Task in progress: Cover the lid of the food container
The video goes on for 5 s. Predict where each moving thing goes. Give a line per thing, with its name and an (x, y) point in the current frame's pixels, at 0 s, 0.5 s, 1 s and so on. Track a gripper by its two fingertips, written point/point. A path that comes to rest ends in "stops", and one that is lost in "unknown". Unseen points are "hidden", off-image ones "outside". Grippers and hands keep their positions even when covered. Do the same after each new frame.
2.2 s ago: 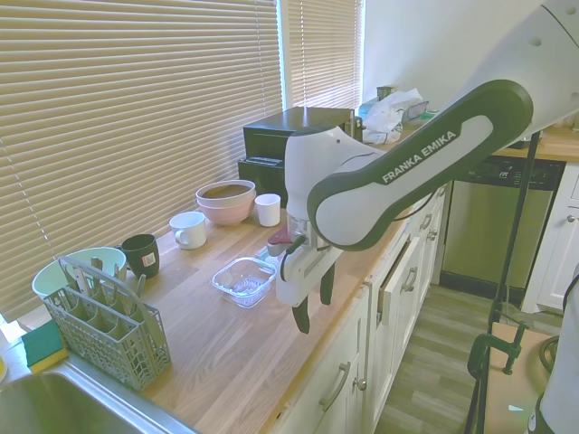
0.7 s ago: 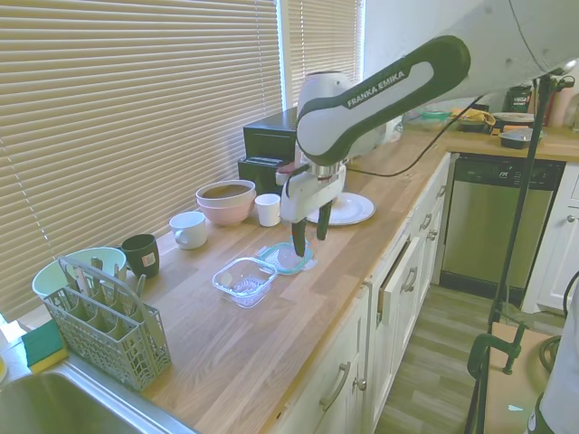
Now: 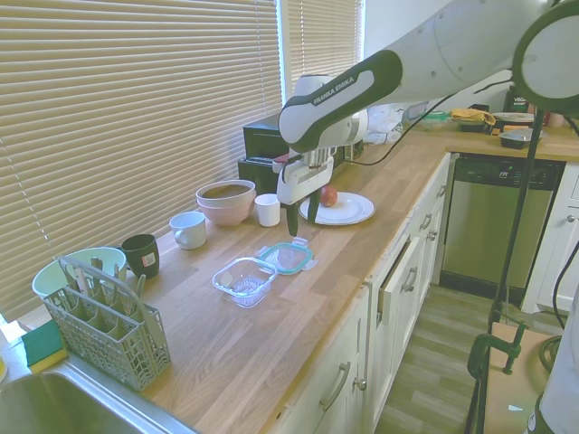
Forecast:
robot gripper: (294, 236)/(311, 224) (290, 240)/(308, 229) (287, 244)/(304, 233) (283, 248)/(300, 238) (281, 248)/(298, 238) (282, 249)/(299, 239) (283, 251)/(300, 240) (285, 251)/(301, 241) (291, 252)/(302, 243) (295, 252)/(302, 245) (296, 249)/(301, 243)

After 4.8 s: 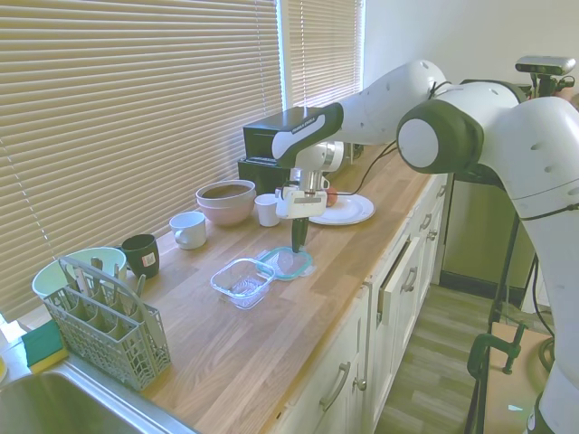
clear lid with teal rim: (285, 263) (284, 261) (284, 254) (282, 248) (277, 245) (271, 239) (265, 235) (258, 243) (252, 253) (246, 254) (245, 256)
robot gripper: (296, 252)/(301, 246) (296, 245)/(300, 239) (292, 232)/(297, 227) (286, 223)/(291, 218) (277, 220)/(282, 216) (267, 217)/(272, 212) (257, 215)/(263, 210) (247, 228)/(252, 223) (237, 243)/(242, 237) (229, 248)/(235, 243) (225, 254)/(231, 249)

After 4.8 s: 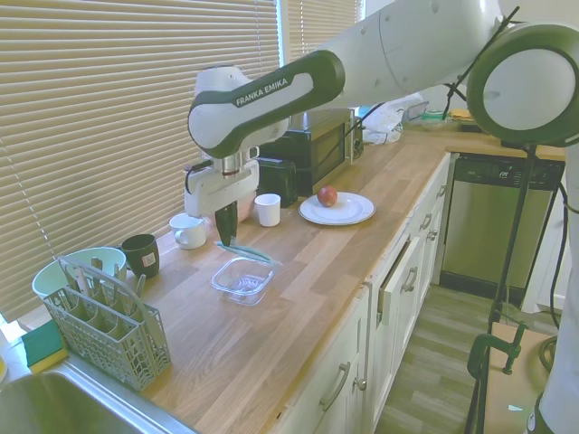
clear lid with teal rim: (244, 252) (247, 262) (248, 264) (249, 266) (252, 261) stops
clear glass food container: (243, 280) (245, 278) (246, 276) (246, 274) (248, 270) stops
robot gripper: (226, 246)/(233, 241) (224, 266)/(229, 261) (225, 275)/(230, 270) (227, 283)/(231, 277) (233, 276)/(237, 270) (239, 277)/(242, 271) stops

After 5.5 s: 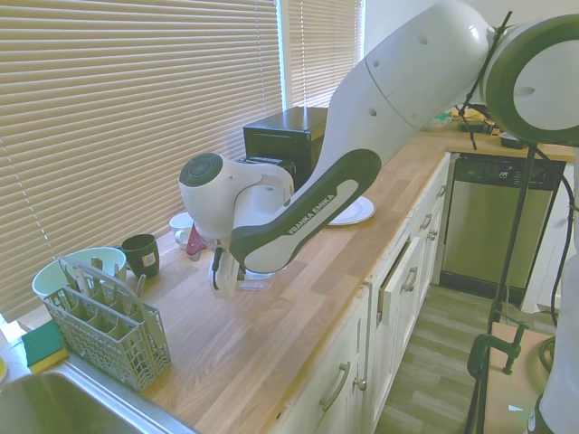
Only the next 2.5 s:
robot gripper: (242, 280)/(247, 270) (240, 280)/(248, 263) (239, 279)/(248, 255) (240, 275)/(252, 247) (253, 269)/(270, 242) (281, 271)/(299, 249)

